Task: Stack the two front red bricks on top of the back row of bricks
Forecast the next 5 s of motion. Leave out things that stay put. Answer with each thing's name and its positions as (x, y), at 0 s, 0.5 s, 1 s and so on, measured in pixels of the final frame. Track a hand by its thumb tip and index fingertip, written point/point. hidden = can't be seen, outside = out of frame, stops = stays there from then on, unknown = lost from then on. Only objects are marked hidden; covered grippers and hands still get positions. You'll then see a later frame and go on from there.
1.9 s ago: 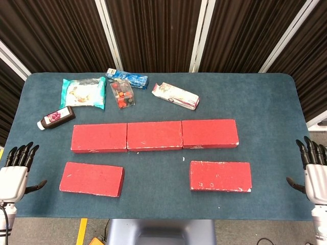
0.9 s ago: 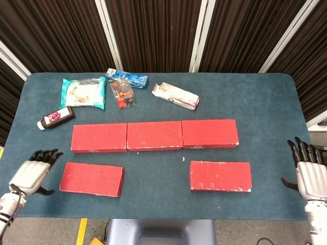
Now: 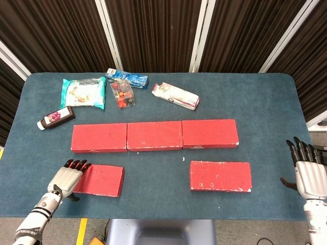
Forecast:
red brick: (92, 180) (92, 180) (92, 180) (92, 180) (92, 180) (92, 179) (89, 177) (84, 175) (92, 156) (120, 141) (133, 131)
left robot hand: (79, 199)/(91, 164) (85, 199)/(97, 164) (88, 197)/(99, 163) (88, 196)/(100, 163) (88, 195)/(99, 162) (87, 194)/(98, 162) (84, 192)/(94, 160) (78, 191)/(88, 158) (88, 173)/(96, 138) (118, 157)/(123, 124) (131, 146)/(135, 114)

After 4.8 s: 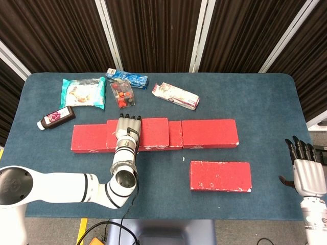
red brick: (138, 134) (125, 127) (120, 133) (122, 135) stops
left robot hand: (137, 150)/(140, 116) (122, 142)/(127, 110) (118, 147)/(122, 116) (120, 149)/(124, 117) (120, 149)/(124, 118) (120, 149)/(124, 118) (120, 150)/(124, 118) (121, 150)/(125, 118) stops

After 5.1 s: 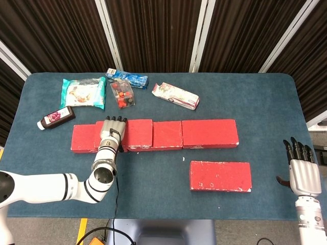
left robot hand: (123, 151)/(126, 118) (126, 141)/(134, 103) (77, 149)/(78, 113) (41, 180)/(35, 147) (43, 183)/(36, 150) (41, 182)/(34, 150) (41, 182)/(34, 150) (40, 182)/(31, 150) stops
right robot hand: (276, 177)/(284, 140) (276, 177)/(283, 140) (274, 177)/(280, 141) (269, 180)/(273, 143) (257, 186)/(256, 149) (241, 192)/(234, 155) (232, 193)/(223, 156) (227, 193)/(218, 158) (226, 192)/(216, 158) (223, 192)/(214, 158) (221, 191)/(212, 156)

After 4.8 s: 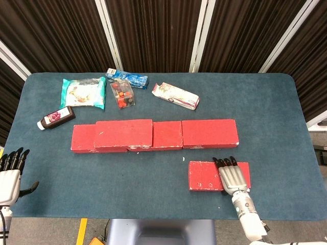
red brick: (219, 177) (216, 173) (209, 153) (200, 131) (190, 132) (188, 132) (184, 133) (182, 133) stops
left robot hand: (38, 182)/(29, 150) (38, 182)/(28, 150) (37, 182)/(27, 150) (35, 182)/(25, 150) (35, 182)/(24, 150) stops
right robot hand: (222, 192)/(213, 158) (220, 189)/(211, 154) (213, 170)/(204, 135) (202, 147)/(196, 113) (193, 146)/(184, 115) (191, 146)/(182, 115) (187, 147)/(178, 116) (185, 147)/(177, 116) stops

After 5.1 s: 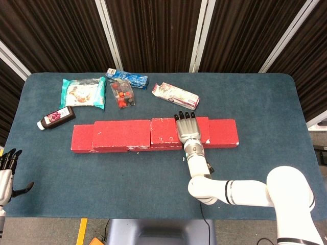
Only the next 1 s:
right robot hand: (183, 147)/(175, 115) (180, 147)/(171, 115) (201, 156)/(190, 122)

